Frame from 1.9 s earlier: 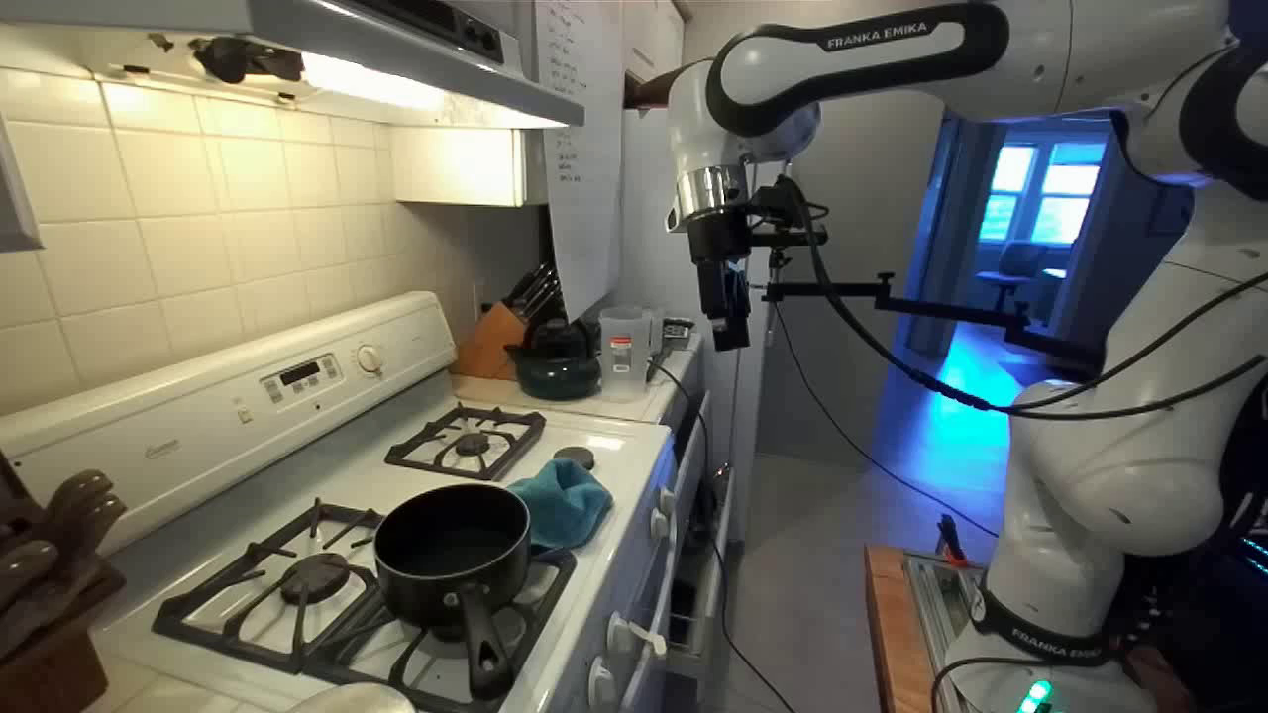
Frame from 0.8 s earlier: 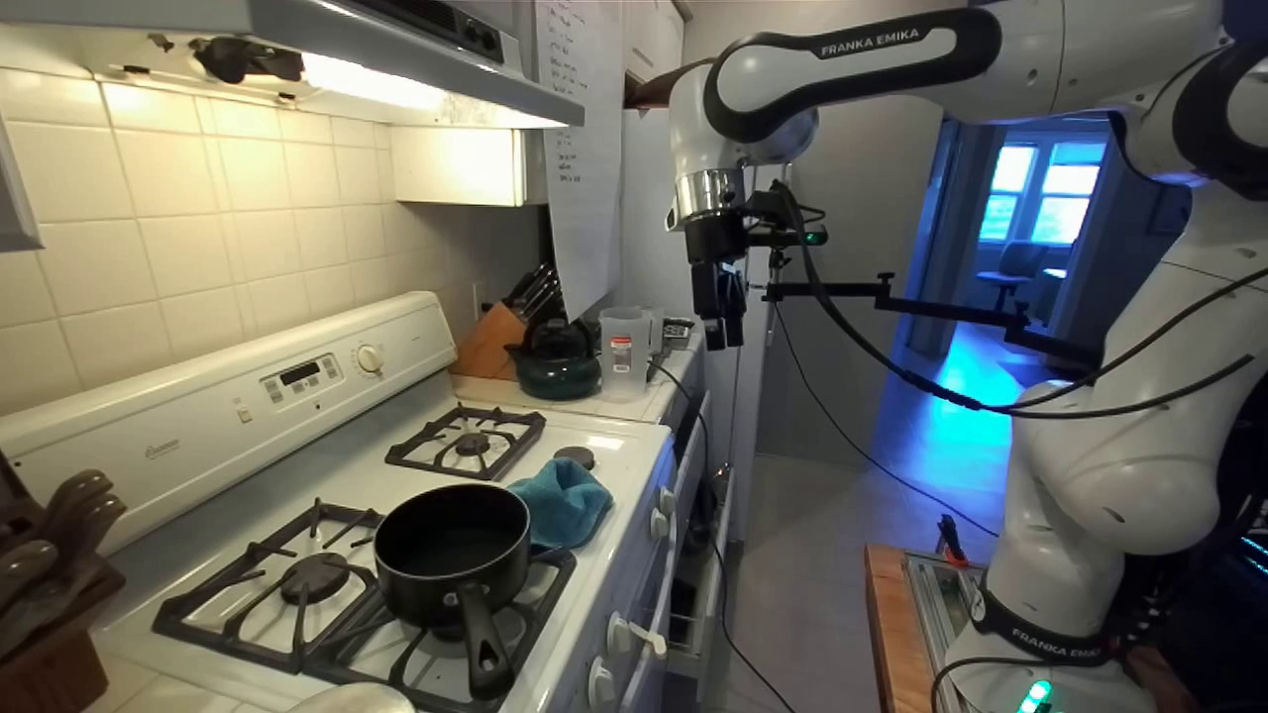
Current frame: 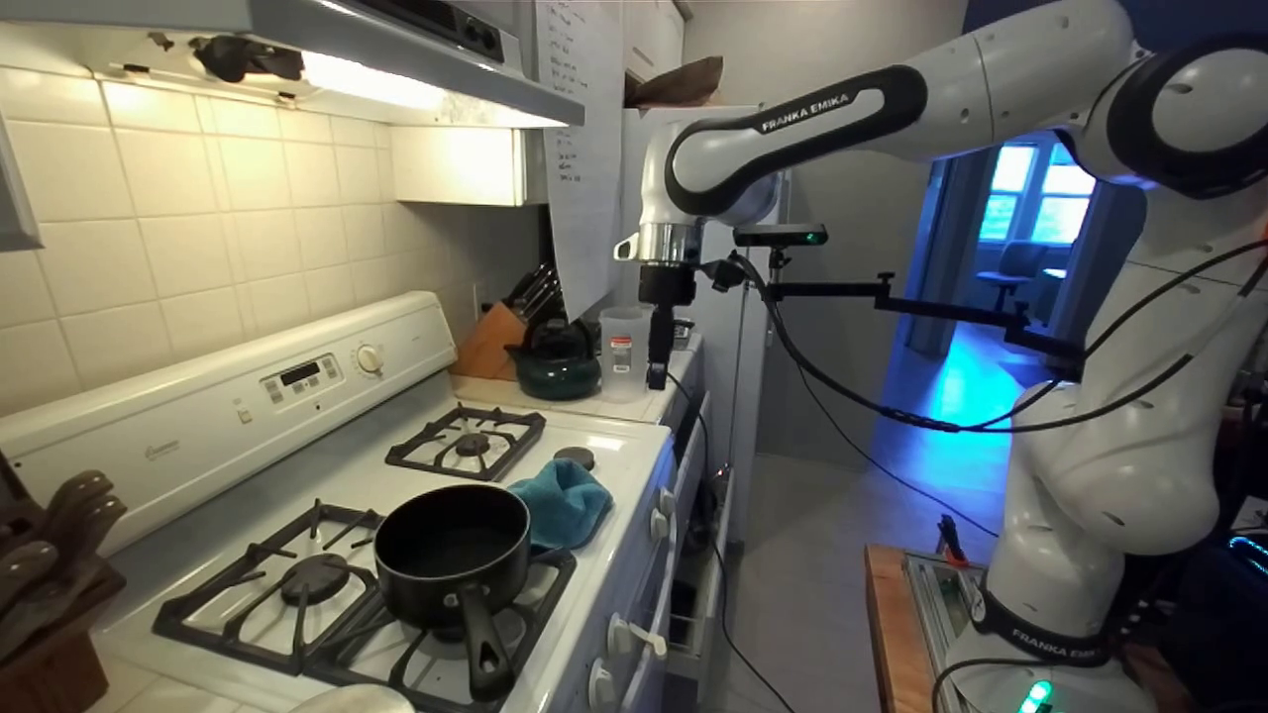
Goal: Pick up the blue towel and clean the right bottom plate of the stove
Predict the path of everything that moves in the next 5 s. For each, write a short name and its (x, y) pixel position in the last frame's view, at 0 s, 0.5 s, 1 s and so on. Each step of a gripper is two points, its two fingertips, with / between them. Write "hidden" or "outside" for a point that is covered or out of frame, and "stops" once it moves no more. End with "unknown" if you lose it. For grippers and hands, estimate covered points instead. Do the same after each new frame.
blue towel: (559, 503) (559, 503) (559, 503) (559, 503) (559, 503) (559, 503) (559, 504) (561, 509) (567, 501) (587, 484) (608, 473)
gripper: (660, 377)/(656, 387) (657, 388)/(656, 400) (636, 395)/(632, 411) (606, 414)/(588, 433) (587, 443)/(557, 456) (576, 449)/(541, 457) (579, 464)/(545, 472) (571, 489)/(554, 494) (579, 483)/(578, 484) (600, 461)/(599, 461) (631, 452)/(630, 453)

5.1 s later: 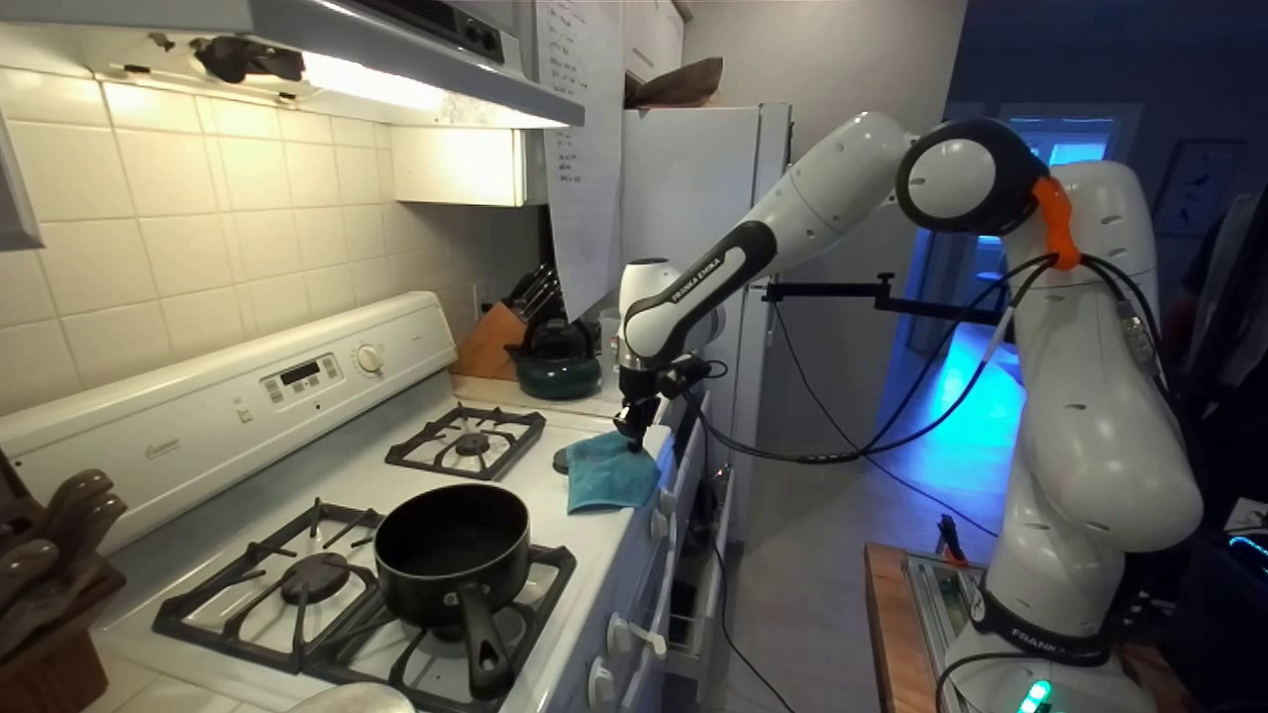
blue towel: (610, 471) (624, 461) (626, 456) (624, 456) (622, 454) (615, 449) (603, 442) (588, 440) (570, 440) (557, 443) (551, 451)
gripper: (635, 450)/(634, 451) (647, 431)/(646, 432) (635, 422)/(634, 422) (631, 422)/(630, 423) (635, 426)/(634, 426) (620, 427)/(619, 428) (600, 425)/(598, 425) (574, 428)/(572, 429) (548, 431)/(547, 432) (531, 443)/(530, 443) (531, 460)/(530, 460)

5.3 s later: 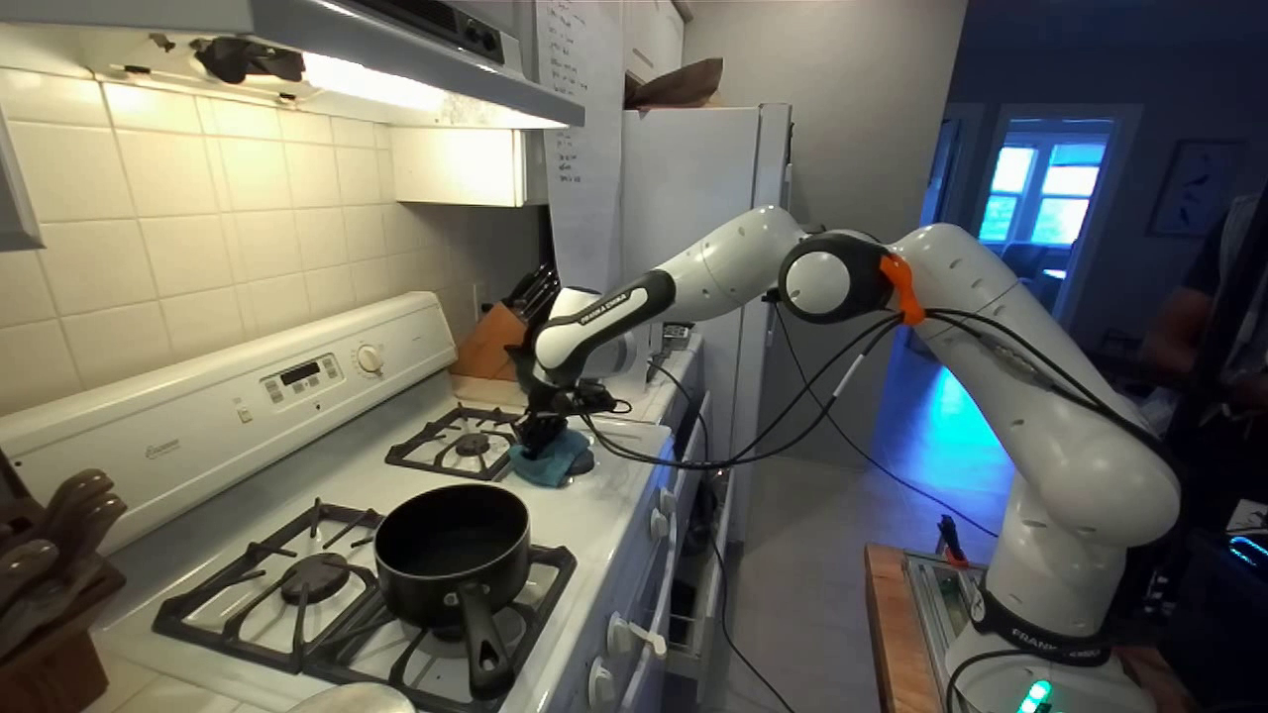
blue towel: (547, 456) (543, 462) (539, 463) (546, 463) (548, 462) (545, 455) (549, 441) (558, 434) (572, 437) (584, 444) (591, 449)
gripper: (530, 461)/(528, 461) (527, 466)/(526, 466) (534, 474)/(533, 474) (543, 475)/(542, 476) (550, 472)/(549, 473) (546, 454)/(545, 454) (556, 422)/(555, 422) (583, 411)/(582, 411) (604, 432)/(603, 433) (619, 442)/(618, 443) (613, 452)/(613, 453)

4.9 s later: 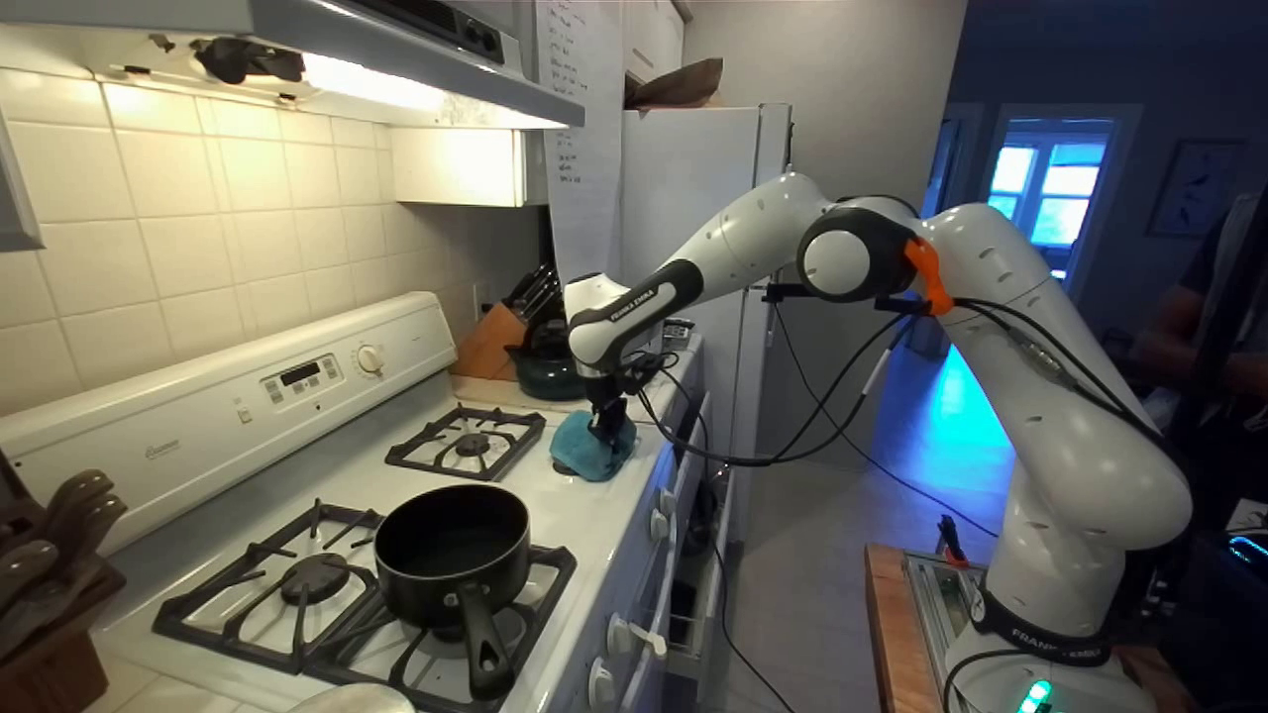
blue towel: (590, 448) (592, 454) (587, 460) (585, 461) (592, 454) (594, 443) (585, 441) (559, 440) (538, 441) (525, 444) (520, 447)
gripper: (617, 449)/(616, 450) (607, 461)/(606, 462) (606, 476)/(605, 476) (610, 476)/(609, 476) (630, 452)/(629, 453) (632, 440)/(631, 441) (612, 435)/(612, 436) (588, 435)/(587, 436) (565, 437)/(564, 438) (543, 439)/(541, 440) (535, 446)/(534, 447)

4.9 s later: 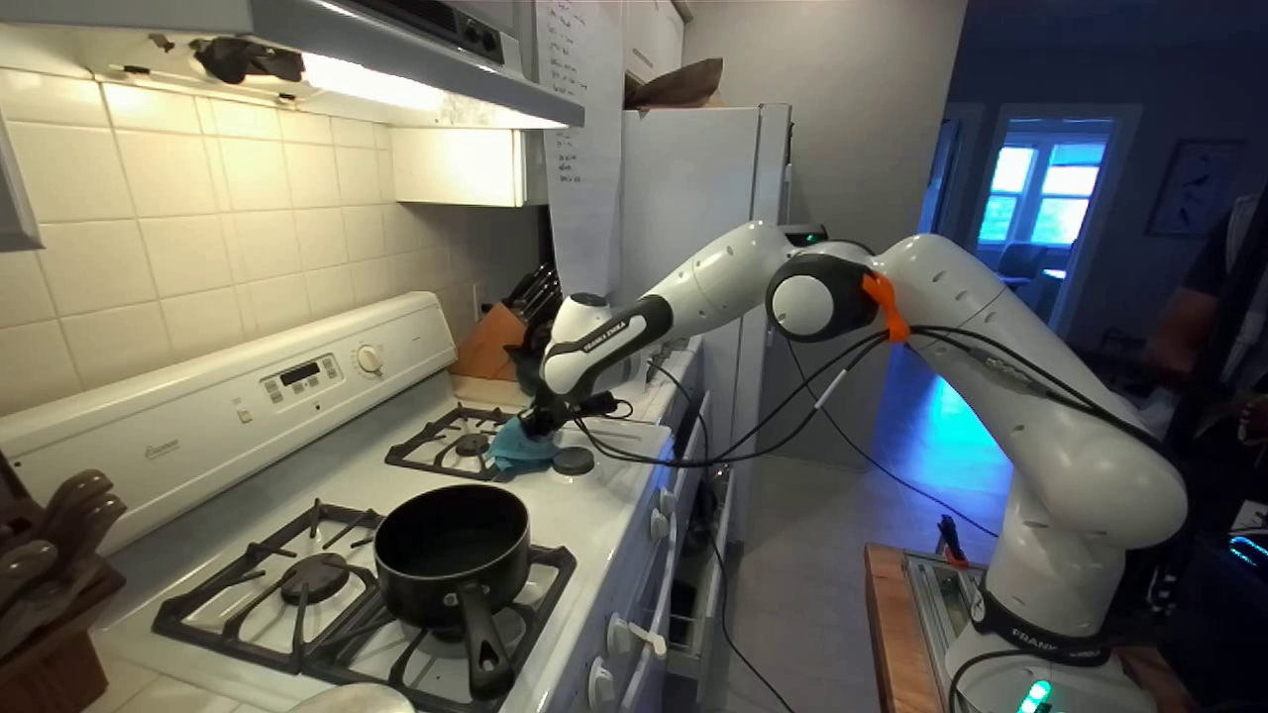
blue towel: (521, 446) (518, 450) (514, 454) (512, 458) (523, 462) (537, 467) (572, 467) (598, 462) (611, 451) (611, 450) (604, 459)
gripper: (537, 444)/(536, 444) (527, 456)/(526, 456) (518, 469)/(517, 470) (525, 471)/(524, 471) (555, 470)/(554, 470) (574, 475)/(574, 476) (602, 462)/(601, 463) (624, 447)/(624, 448) (635, 433)/(635, 434) (636, 430)/(636, 432) (634, 447)/(633, 448)

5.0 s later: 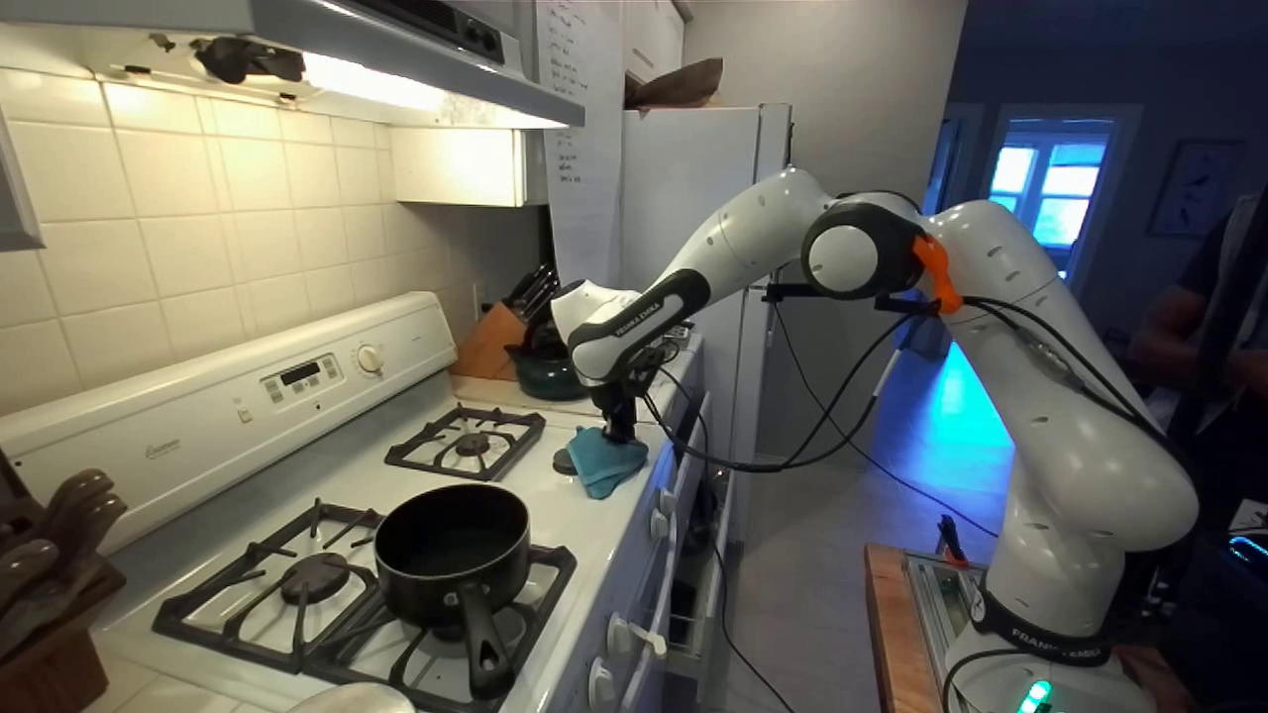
blue towel: (604, 459) (583, 471) (561, 483) (554, 488) (549, 501) (544, 499) stops
gripper: (634, 447)/(633, 448) (618, 467)/(618, 468) (593, 482)/(592, 483) (584, 488)/(583, 488) (576, 501)/(576, 502) (568, 492)/(566, 499) (579, 456)/(567, 475) (594, 433)/(576, 456) (601, 423)/(583, 446) stops

